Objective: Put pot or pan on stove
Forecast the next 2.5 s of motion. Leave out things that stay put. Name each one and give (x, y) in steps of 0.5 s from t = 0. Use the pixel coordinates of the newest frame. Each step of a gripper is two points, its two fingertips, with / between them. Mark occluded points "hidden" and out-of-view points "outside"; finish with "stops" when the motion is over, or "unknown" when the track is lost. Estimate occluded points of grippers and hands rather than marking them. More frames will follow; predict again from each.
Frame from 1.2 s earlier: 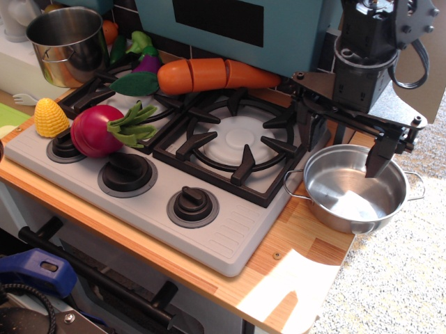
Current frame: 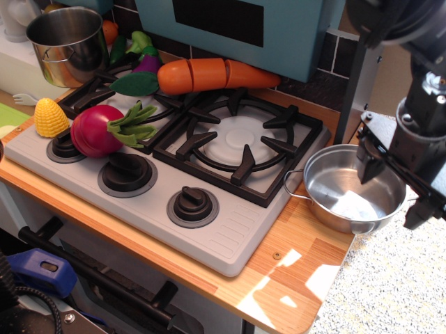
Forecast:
small silver pot: (355, 189) (355, 189) (353, 185) (337, 178) (302, 153) (253, 118)
black robot gripper: (363, 183)/(409, 228) (352, 209)/(395, 249) (364, 224)/(379, 239) (360, 213)/(373, 225) (329, 186)/(340, 196) (273, 150)/(280, 160)

